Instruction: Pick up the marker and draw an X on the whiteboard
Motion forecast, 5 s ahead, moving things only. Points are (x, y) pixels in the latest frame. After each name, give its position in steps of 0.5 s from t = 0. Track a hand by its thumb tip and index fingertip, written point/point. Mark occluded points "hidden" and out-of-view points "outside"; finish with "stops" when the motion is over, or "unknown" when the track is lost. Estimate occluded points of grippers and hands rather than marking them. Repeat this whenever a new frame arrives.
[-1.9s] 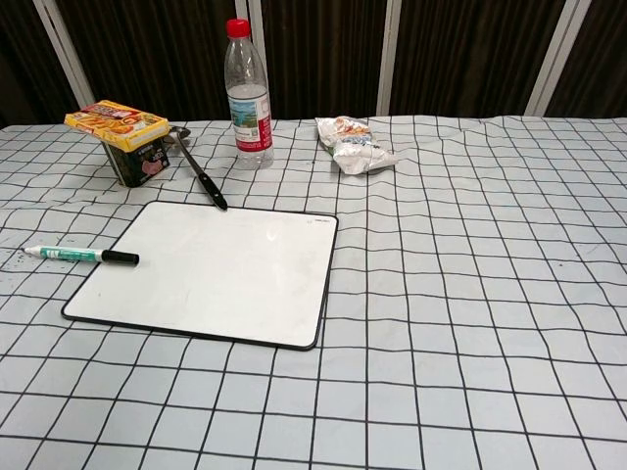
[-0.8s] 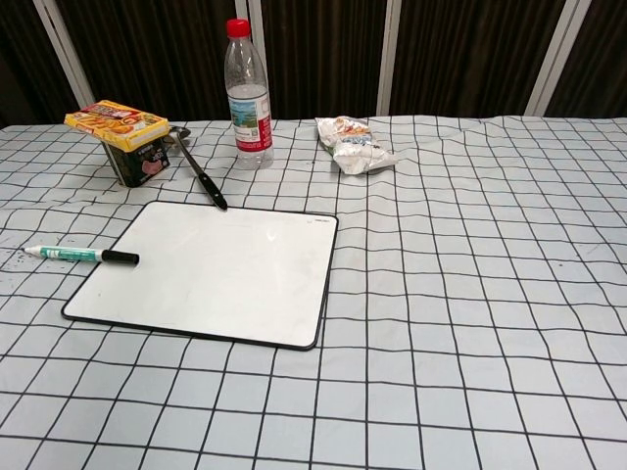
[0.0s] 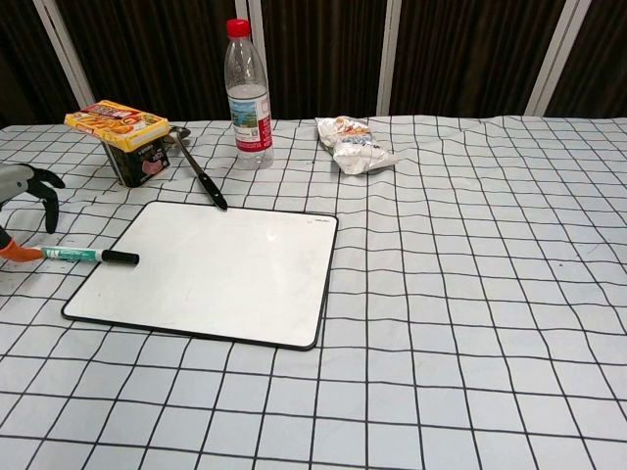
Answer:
green and white marker with black cap: (81, 255) (81, 255) (83, 255) (130, 190) (210, 190) (249, 212) (263, 230) (256, 234) (232, 223) (209, 171) (233, 186)
left robot hand with orange thumb: (40, 255)/(51, 231) (75, 261)/(83, 242) (86, 263)/(91, 249) (130, 202)/(134, 182) (210, 201)/(209, 182) (248, 223)/(245, 203) (262, 241)/(260, 221) (255, 245)/(254, 225) (232, 233)/(231, 214) (208, 182)/(206, 162) (234, 196)/(231, 177)

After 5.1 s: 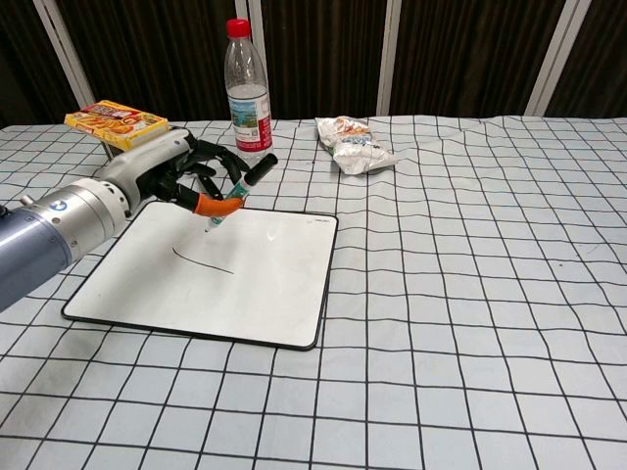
green and white marker with black cap: (240, 192) (265, 205) (261, 220) (211, 249) (160, 187) (211, 191) (247, 210) (268, 217) (270, 219) (257, 180) (207, 118)
left robot hand with orange thumb: (241, 202)/(238, 183) (267, 214)/(264, 196) (261, 230)/(258, 210) (211, 258)/(210, 240) (162, 196)/(160, 175) (212, 201)/(209, 180) (249, 219)/(245, 201) (269, 226)/(265, 207) (272, 227)/(267, 210) (258, 191)/(253, 171) (206, 134)/(204, 110)

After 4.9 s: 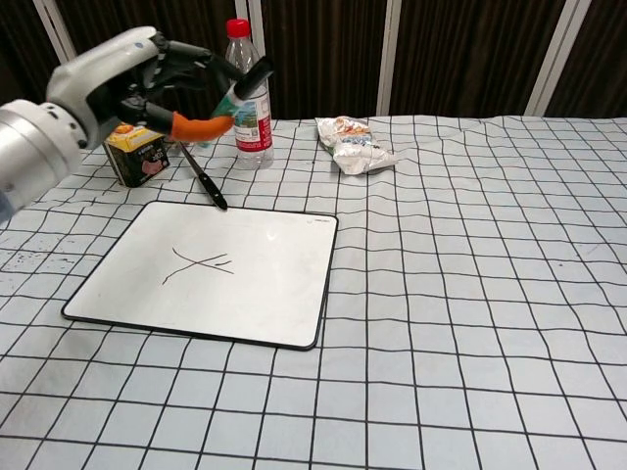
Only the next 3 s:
green and white marker with black cap: (233, 103) (103, 179) (62, 235) (33, 249) (27, 270) stops
left robot hand with orange thumb: (231, 120)/(228, 96) (104, 189)/(107, 169) (62, 243)/(67, 225) (37, 258)/(41, 240) (2, 271)/(22, 237) (0, 230)/(0, 196) outside

